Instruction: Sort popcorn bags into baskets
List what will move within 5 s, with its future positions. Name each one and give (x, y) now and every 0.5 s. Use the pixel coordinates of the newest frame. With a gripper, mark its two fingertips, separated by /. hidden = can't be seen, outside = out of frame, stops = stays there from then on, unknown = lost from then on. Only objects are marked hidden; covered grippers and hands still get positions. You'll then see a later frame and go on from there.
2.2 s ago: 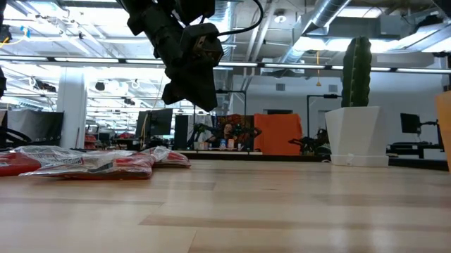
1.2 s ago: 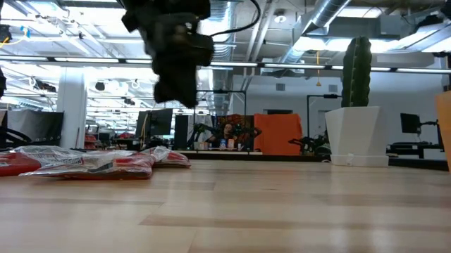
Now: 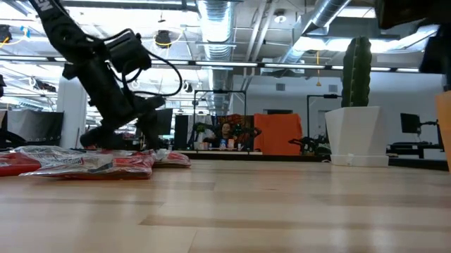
red popcorn bag in clear wrap: (147, 159) (162, 159) (182, 154) (201, 136) (217, 121) (231, 101) (239, 79) (242, 67) (254, 55) (339, 31) hidden
red popcorn bag in clear wrap: (93, 166) (93, 166) (83, 169) (85, 172) stops
robot's left gripper: (134, 161)/(157, 149) (149, 172)/(153, 169) (183, 144)/(183, 144) (198, 117)/(198, 117) (211, 103)/(211, 103) (222, 89)/(222, 89) (230, 57)/(230, 57) (231, 49)/(231, 49) (231, 56)/(231, 54) (224, 45)/(221, 15) (222, 54)/(220, 21)
robot's right gripper: outside (365, 88)/(367, 97) (271, 75)/(280, 85) (252, 86)/(259, 100) (249, 88)/(252, 103) (245, 80)/(254, 96) (271, 42)/(284, 63) (255, 51)/(268, 73) (252, 53)/(253, 54) (323, 29)/(323, 31) outside

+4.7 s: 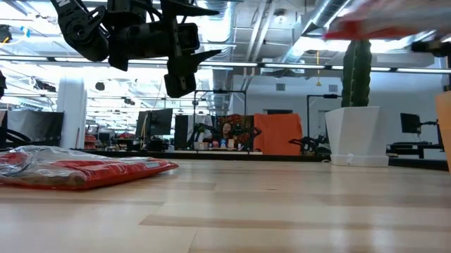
red popcorn bag in clear wrap: (39, 160) (39, 160) (39, 160) (39, 160) (39, 160) (39, 160) (46, 160) (52, 160) (92, 142) (164, 88) (189, 121)
red popcorn bag in clear wrap: (86, 172) (86, 172) (86, 172) (86, 172) (86, 172) (86, 172) (93, 172) (100, 173) (113, 174) (127, 176) (126, 177)
robot's left gripper: (222, 45)/(218, 12) (223, 55)/(221, 23) (222, 60)/(221, 27) (210, 62)/(207, 28) (169, 110)/(174, 83) (89, 121)/(101, 109) (55, 156)/(72, 144) (50, 174)/(59, 169) (100, 144)/(100, 144) (171, 37)/(171, 37) (175, 22)/(175, 22)
robot's right gripper: outside outside outside outside outside (418, 7)/(412, 41) (392, 18)/(389, 54) (375, 44)/(376, 71) (317, 29)/(318, 52) (266, 6)/(269, 29) outside/(263, 20)

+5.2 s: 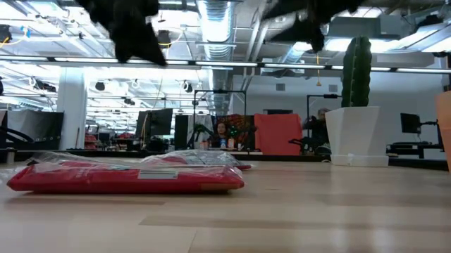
red popcorn bag in clear wrap: (194, 161) (194, 161) (204, 160) (204, 158) (215, 103) (225, 62) (229, 49) (233, 47) (236, 51) hidden hidden
robot's left gripper: (168, 59)/(168, 59) (156, 136)/(159, 131) (151, 182)/(159, 181) (164, 172)/(164, 172) (190, 88)/(190, 88) (202, 46)/(202, 46) (205, 35)/(205, 35) (207, 31)/(207, 31) (208, 38)/(210, 18) (207, 36)/(208, 5) (205, 41)/(207, 9)
robot's right gripper: (259, 19)/(266, 39) (251, 71)/(261, 89) (248, 72)/(260, 92) (250, 68)/(260, 90) (252, 26)/(250, 35) (248, 32)/(249, 31) (246, 38)/(247, 34) (239, 43)/(240, 41) (252, 44)/(252, 45) outside outside

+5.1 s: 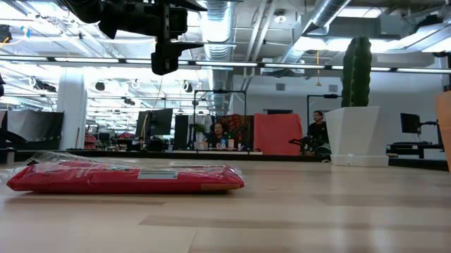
red popcorn bag in clear wrap: (125, 177) (125, 177) (125, 177) (125, 177) (125, 177) (125, 177) (125, 177) (135, 178) (142, 177) (133, 171) (136, 171)
robot's left gripper: (205, 41)/(207, 10) (205, 41)/(207, 9) (206, 43)/(208, 12) (205, 44)/(207, 13) (181, 84)/(187, 57) (176, 85)/(181, 57) (159, 97)/(160, 71) (144, 149)/(134, 144) (131, 192)/(113, 197) (154, 128)/(146, 127) (137, 146)/(104, 159)
robot's right gripper: outside outside outside outside outside outside outside outside outside (436, 29)/(433, 36) (419, 34)/(417, 39)

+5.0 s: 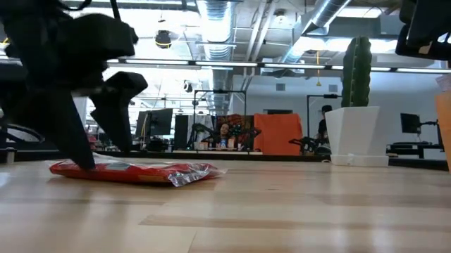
red popcorn bag in clear wrap: (136, 171) (139, 170) (148, 138) (167, 25) hidden hidden hidden hidden hidden hidden hidden
robot's left gripper: (137, 146)/(104, 159) (122, 184)/(104, 196) (122, 156)/(122, 156) outside outside outside outside outside outside outside outside
robot's right gripper: (419, 34)/(417, 39) (419, 33)/(417, 40) outside/(370, 5) outside outside outside outside outside outside outside outside

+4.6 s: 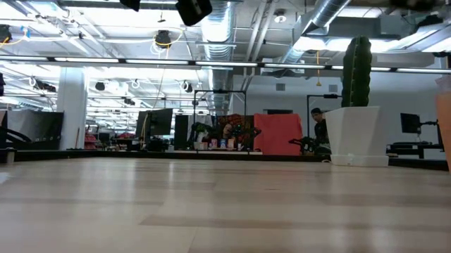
robot's left gripper: outside outside outside outside outside outside (219, 10)/outside outside outside (150, 5)/outside (132, 47)/(127, 34)
robot's right gripper: outside outside outside outside outside outside/(433, 18) outside outside outside outside outside

